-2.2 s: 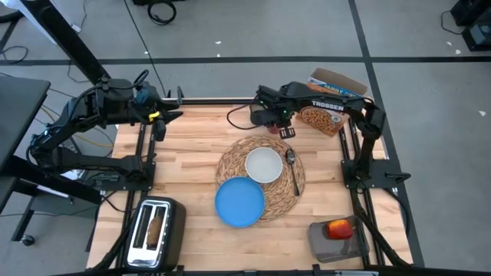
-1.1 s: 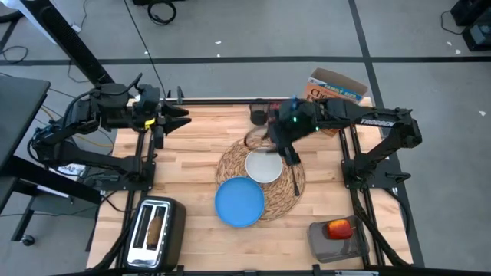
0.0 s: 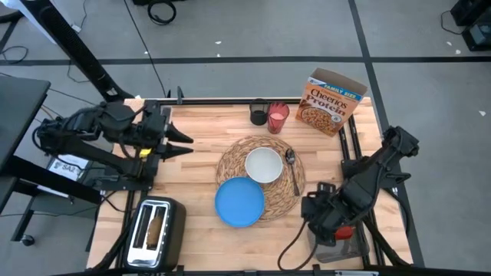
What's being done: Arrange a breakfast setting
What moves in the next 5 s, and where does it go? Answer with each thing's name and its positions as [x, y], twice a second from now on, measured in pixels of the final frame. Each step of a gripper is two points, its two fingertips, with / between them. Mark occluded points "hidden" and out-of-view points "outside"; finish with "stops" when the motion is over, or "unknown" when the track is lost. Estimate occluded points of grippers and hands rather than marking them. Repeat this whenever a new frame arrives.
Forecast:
red apple: [339, 229] [339, 229] [337, 230] [331, 233] [330, 232] [330, 230] [330, 236] [306, 220] [267, 189] [237, 167] [225, 161]
robot's left gripper: [194, 142]/[193, 150] [206, 164]/[205, 172] [208, 167]/[207, 174] [209, 161]/[209, 168] [210, 159]/[210, 166] [211, 157]/[211, 164] [211, 156]/[212, 163] [207, 152]/[207, 160] [193, 141]/[194, 149] [184, 123]/[188, 131] [170, 117]/[174, 124]
robot's right gripper: [316, 229]/[317, 210] [346, 240]/[344, 220] [360, 246]/[354, 226] [352, 245]/[348, 225] [349, 238]/[343, 224] [346, 232]/[344, 226] [346, 236]/[346, 235] [333, 243]/[333, 242] [268, 195]/[268, 195] [227, 176]/[228, 177] [218, 161]/[219, 162]

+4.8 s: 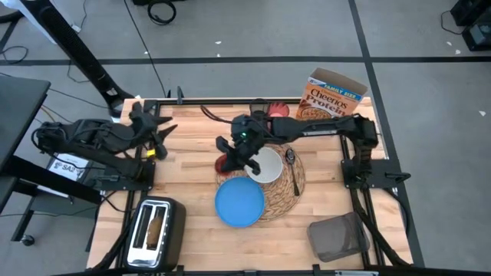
red apple: [226, 164] [225, 156] [228, 156] [231, 155] stops
robot's left gripper: [174, 118]/[178, 125] [170, 119]/[174, 126] [171, 121]/[174, 128] [172, 121]/[175, 129] [172, 121]/[175, 129] [172, 121]/[175, 128] [172, 121]/[175, 128] [172, 121]/[176, 129] [177, 127]/[179, 135] [186, 126]/[187, 135] [190, 120]/[192, 128]
robot's right gripper: [221, 171]/[222, 171] [217, 158]/[218, 159] [219, 157]/[220, 157] [223, 157]/[223, 158] [225, 157]/[226, 158] [222, 154]/[225, 157] [219, 149]/[222, 153] [222, 141]/[225, 146] [227, 144]/[230, 147] [245, 141]/[248, 140] [263, 138]/[265, 134]

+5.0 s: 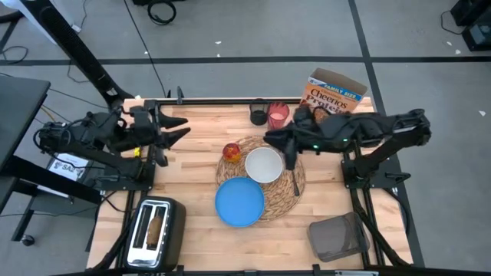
slice of toast: [154, 232] [154, 232] [154, 232] [154, 232] [154, 232] [154, 232] [154, 232] [154, 232] [149, 230] [163, 221] [211, 202]
robot's left gripper: [190, 120]/[192, 128] [207, 132]/[208, 144] [217, 168]/[216, 184] [192, 200]/[197, 210] [149, 220]/[161, 224] [144, 230]/[157, 234] [148, 237]/[159, 240] [151, 233]/[157, 235] [151, 233]/[152, 233] [148, 211]/[149, 211] [210, 203]/[211, 203]
robot's right gripper: [263, 138]/[265, 134] [279, 150]/[280, 145] [292, 139]/[293, 134] [292, 139]/[294, 128] [297, 152]/[297, 138] [303, 151]/[302, 137] [304, 152]/[303, 139] [304, 153]/[303, 140] [304, 153]/[303, 140] [301, 167]/[298, 154] [308, 180]/[304, 168]

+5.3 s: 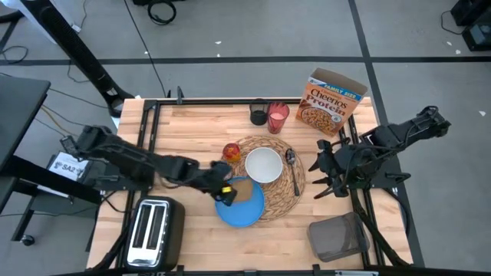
slice of toast: [239, 190] [242, 202] stops
orange Cheerios cereal box: [330, 101] [330, 101] [330, 101] [330, 101] [330, 101] [330, 101] [330, 102] [330, 102] [330, 106] [326, 118] [320, 131]
robot's left gripper: [235, 194]/[236, 194] [236, 204]/[237, 205] [231, 199]/[235, 203] [226, 195]/[232, 199] [226, 191]/[232, 196] [224, 144]/[228, 151] [228, 136]/[227, 148] [216, 140]/[213, 153] [217, 128]/[218, 140] [235, 123]/[239, 137] [261, 127]/[267, 141]
robot's right gripper: [312, 184]/[308, 172] [318, 184]/[314, 172] [311, 152]/[312, 138] [304, 138]/[305, 123] [304, 122]/[308, 107] [325, 93]/[335, 80] [320, 92]/[328, 79] [323, 98]/[328, 91] [330, 98]/[330, 97] [335, 105]/[335, 105] [332, 121]/[332, 120]

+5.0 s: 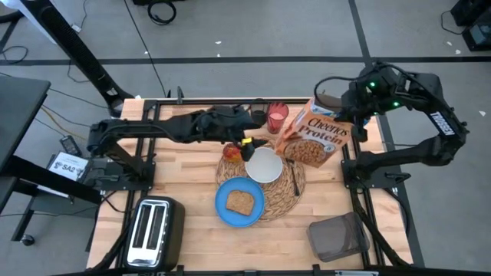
orange Cheerios cereal box: [320, 131] [318, 133] [312, 139] [307, 144] [307, 143] [306, 138] [304, 136] [281, 99] [238, 45] [228, 39] [245, 46]
robot's left gripper: [261, 127]/[267, 141] [273, 129]/[279, 142] [284, 136]/[287, 150] [286, 143]/[287, 158] [282, 146]/[286, 161] [280, 142]/[284, 156] [279, 145]/[281, 153] [270, 119]/[272, 129] [215, 58]/[218, 68] [217, 59]/[217, 71] [241, 68]/[243, 79]
robot's right gripper: [332, 121]/[332, 120] [339, 132]/[339, 132] [336, 136]/[336, 136] [322, 133]/[322, 133] [319, 132]/[319, 132] [310, 127]/[310, 127] [311, 125]/[309, 120] [356, 91]/[358, 70] [316, 88]/[318, 65] [284, 88]/[277, 65] [289, 88]/[280, 62]

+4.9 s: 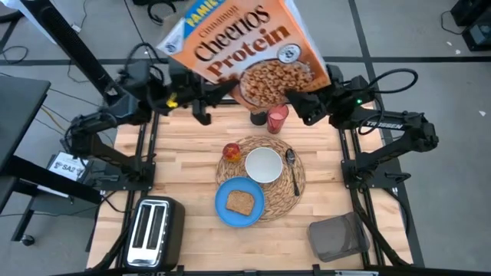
orange Cheerios cereal box: [244, 46] [249, 48] [255, 49] [274, 75] [294, 101] [307, 125] [305, 135] [298, 138] [300, 137] [305, 139] [310, 142]
robot's left gripper: [235, 67]/[236, 78] [248, 71]/[249, 83] [242, 79]/[242, 100] [213, 97]/[212, 116] [204, 99]/[207, 116] [200, 99]/[207, 112] [205, 104]/[213, 117] [206, 104]/[214, 117] [223, 117]/[231, 131] [228, 117]/[237, 131] [230, 118]/[239, 132]
robot's right gripper: [287, 89]/[278, 64] [292, 82]/[285, 63] [294, 82]/[289, 62] [303, 93]/[298, 75] [325, 121]/[317, 106] [336, 142]/[326, 130] [331, 149]/[323, 138] [321, 151]/[318, 138] [321, 151]/[318, 138] [331, 151]/[328, 138] [330, 153]/[328, 140]

